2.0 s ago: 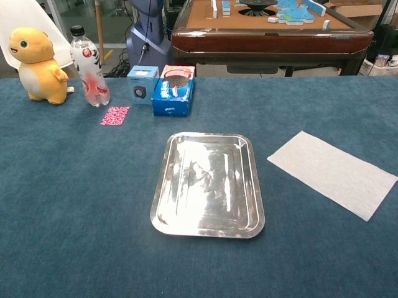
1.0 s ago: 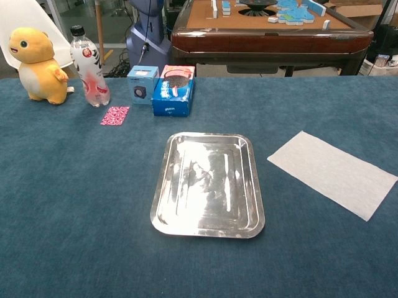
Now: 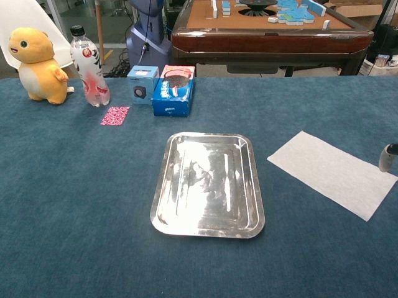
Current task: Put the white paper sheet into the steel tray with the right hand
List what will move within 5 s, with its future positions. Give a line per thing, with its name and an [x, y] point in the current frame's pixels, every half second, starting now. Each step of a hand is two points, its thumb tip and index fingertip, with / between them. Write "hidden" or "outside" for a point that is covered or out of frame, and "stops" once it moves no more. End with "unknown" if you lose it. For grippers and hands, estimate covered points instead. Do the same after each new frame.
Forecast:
white paper sheet: [335, 173] [335, 173] [335, 173] [335, 173] [330, 170] [326, 165] [324, 162] [322, 158] [317, 150] [309, 137] [277, 125]
right robot hand: [397, 202]/[384, 170] [388, 209]/[362, 178] [380, 215]/[350, 185] [374, 215]/[343, 185] [365, 213]/[336, 182] [355, 200]/[333, 180] [348, 192]/[340, 182] [340, 180]/[343, 175] [328, 157]/[335, 152] [306, 129]/[314, 125] [253, 110]/[261, 105]

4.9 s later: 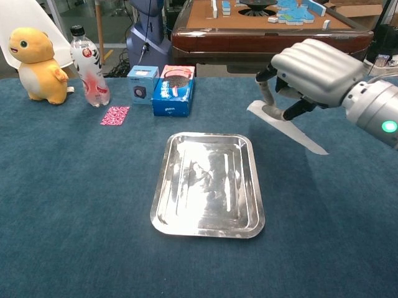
white paper sheet: [285, 124] [243, 128] [215, 141] [207, 158] [213, 165] [213, 169] [213, 170] [213, 170] [210, 181] stops
right robot hand: [263, 108]/[271, 104] [211, 116]/[221, 112] [175, 137]/[186, 132] [167, 156]/[181, 152] [178, 167]/[192, 163] [188, 171]/[193, 162] [198, 178]/[179, 156] [198, 176]/[161, 142] [202, 163]/[164, 126] [272, 121]/[258, 96] outside

